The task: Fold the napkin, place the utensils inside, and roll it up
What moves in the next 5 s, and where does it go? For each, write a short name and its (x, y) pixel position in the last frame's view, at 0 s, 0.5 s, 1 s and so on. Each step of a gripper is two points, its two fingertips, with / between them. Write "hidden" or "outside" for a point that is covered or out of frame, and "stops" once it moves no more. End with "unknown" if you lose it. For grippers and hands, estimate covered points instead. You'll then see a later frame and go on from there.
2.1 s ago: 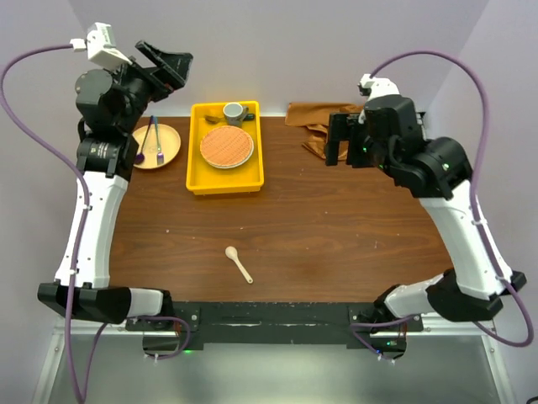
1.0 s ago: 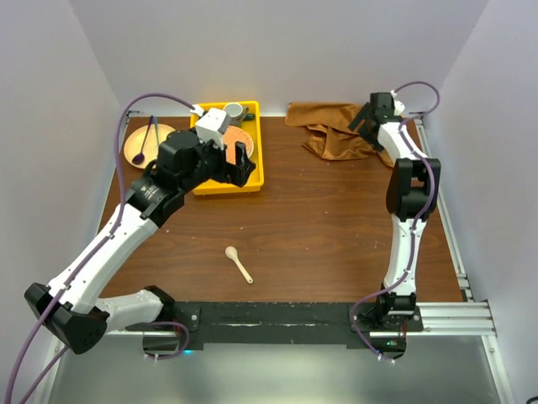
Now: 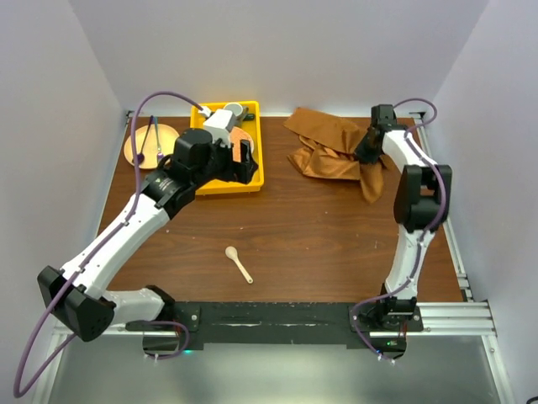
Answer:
orange-brown cloth napkin: (346, 151) (339, 212) (339, 212) (342, 213) (365, 208) (347, 212) (346, 212) (346, 212) (347, 212) (355, 204) (349, 199)
robot's left gripper: (230, 159)/(257, 165) (267, 189)/(288, 197) (277, 198)/(294, 207) (278, 206)/(296, 216) (277, 206)/(295, 216) (298, 196)/(318, 204) (298, 193)/(313, 199) (304, 198)/(304, 198) (301, 201)/(301, 201) (289, 203)/(289, 203) (284, 192)/(296, 197)
robot's right gripper: (356, 161)/(356, 161) (349, 197)/(372, 209) (317, 191)/(338, 191) (332, 199)/(334, 198) (381, 170)/(381, 170) (341, 176)/(341, 176) (334, 184)/(345, 186) (329, 190)/(342, 190) (349, 185)/(349, 185) (414, 145)/(414, 145) (373, 154)/(394, 157)

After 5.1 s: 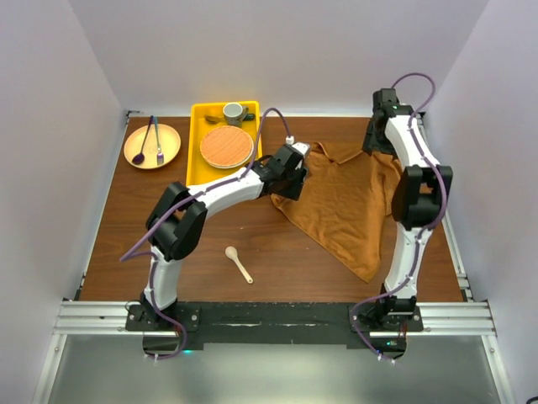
orange-brown cloth napkin: (347, 199) (347, 199) (356, 199) (364, 199) (365, 199) (361, 204) (349, 217) (343, 224) stops
robot's left gripper: (286, 190)/(298, 194) (291, 191)/(302, 195) (281, 194)/(293, 199) (281, 191)/(292, 197) (266, 185)/(279, 189) (237, 171)/(252, 173) (237, 171)/(253, 173) (245, 178)/(259, 180) (244, 177)/(260, 179) (241, 177)/(261, 181) (240, 176)/(259, 181)
robot's right gripper: (374, 155)/(394, 159) (406, 195)/(407, 196) (422, 196)/(425, 197) (394, 192)/(412, 198) (327, 190)/(334, 190) (291, 195)/(293, 195) (280, 245)/(283, 244) (305, 180)/(315, 184) (306, 193)/(317, 198) (306, 198)/(315, 203) (310, 198)/(312, 199)

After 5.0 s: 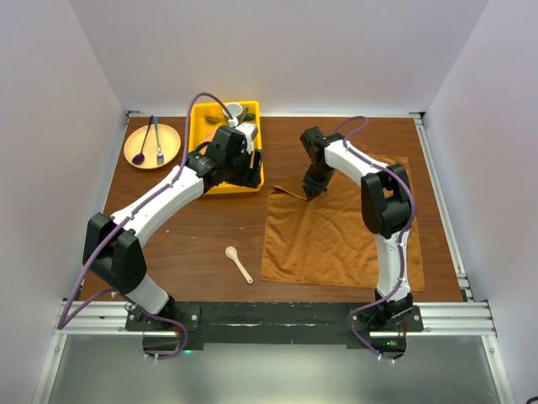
robot's left gripper: (240, 176)/(259, 181) (240, 177)/(259, 181) (238, 195)/(256, 199) (269, 201)/(284, 208) (278, 204)/(292, 210) (274, 205)/(288, 210) (273, 202)/(288, 208) (260, 166)/(281, 172) (190, 165)/(217, 160) (190, 175)/(218, 169) (193, 177)/(219, 172)
robot's right gripper: (310, 197)/(312, 198) (304, 175)/(305, 175) (280, 142)/(291, 145) (366, 149)/(380, 157) (386, 175)/(397, 180) (382, 184)/(394, 188) (382, 176)/(396, 181) (332, 188)/(356, 188) (280, 262)/(286, 257) (262, 279)/(272, 270) (262, 278)/(269, 270)

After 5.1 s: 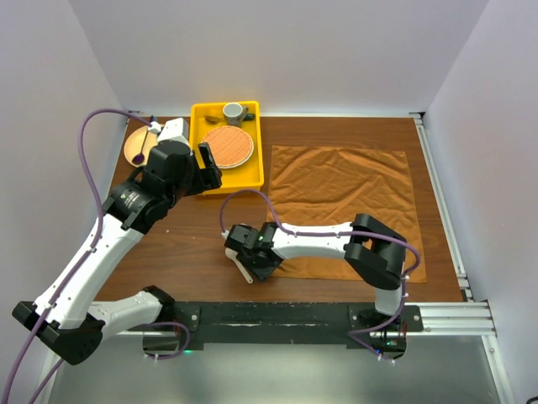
orange-brown cloth napkin: (341, 214) (341, 214) (346, 211) (359, 199) (367, 193) (370, 191) stops
robot's left gripper: (193, 177)/(219, 172) (193, 177)/(220, 172) (196, 177)/(223, 173) (202, 182)/(229, 182) (203, 193)/(229, 195) (210, 190)/(235, 192) (215, 184)/(240, 186) (220, 183)/(245, 185) (224, 187)/(249, 187) (249, 167)/(266, 166) (300, 138)/(300, 138)
robot's right gripper: (262, 278)/(269, 271) (263, 276)/(268, 270) (271, 262)/(271, 262) (347, 176)/(347, 176) (383, 157)/(383, 157) (400, 147)/(400, 147) (400, 149)/(401, 149) (395, 150)/(395, 150) (386, 145)/(403, 149) (372, 142)/(395, 148) (358, 188)/(376, 195)

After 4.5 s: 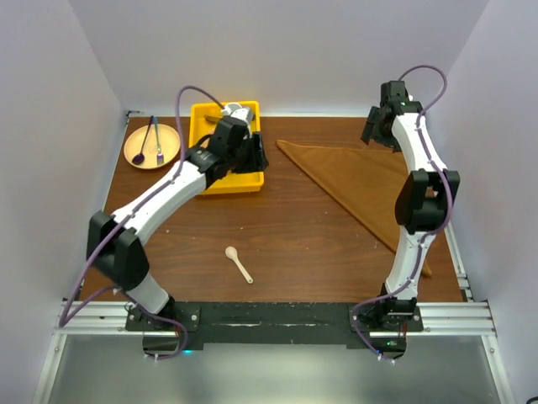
robot's left gripper: (253, 165)/(268, 164) (300, 138)/(300, 138) (284, 139)/(284, 139) (283, 145)/(283, 145) (281, 145)/(281, 145) (282, 145)/(282, 145) (282, 145)/(282, 145) (284, 145)/(293, 144) (263, 109)/(280, 104) (216, 242)/(240, 235) (221, 264)/(236, 255)
robot's right gripper: (370, 143)/(393, 150) (358, 190)/(376, 196) (374, 203)/(391, 211) (385, 208)/(403, 216) (409, 243)/(423, 255) (418, 262)/(426, 269) (417, 271)/(423, 278) (419, 234)/(430, 243) (321, 212)/(346, 214) (296, 230)/(321, 229) (313, 245)/(338, 245)

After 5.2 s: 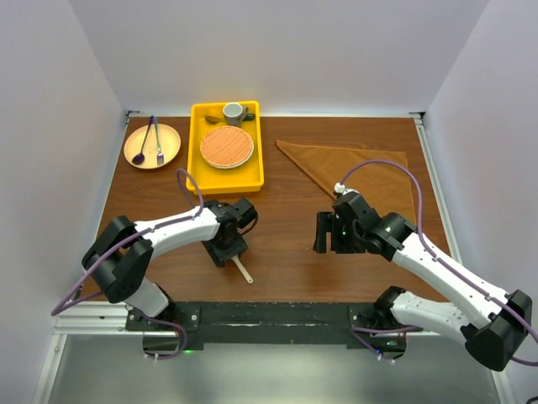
pale wooden spoon: (239, 264) (239, 263) (245, 250) (250, 236) (252, 231) (252, 231) (253, 233) (256, 238) (256, 244) (256, 240) (256, 237)
robot's left gripper: (224, 264)/(238, 256) (231, 260)/(237, 257) (254, 224)/(254, 224) (242, 218)/(260, 214) (217, 226)/(233, 219) (207, 227)/(222, 221) (201, 223)/(217, 217) (209, 223)/(225, 213) (232, 220)/(246, 208) (242, 218)/(254, 207) (251, 220)/(254, 216)
robot's right gripper: (315, 247)/(340, 247) (314, 249)/(339, 248) (291, 258)/(315, 254) (275, 232)/(300, 225) (265, 229)/(284, 218) (259, 235)/(268, 216) (259, 232)/(262, 227) (263, 245)/(263, 245) (261, 251)/(261, 250) (260, 246)/(260, 246) (259, 243)/(260, 243)

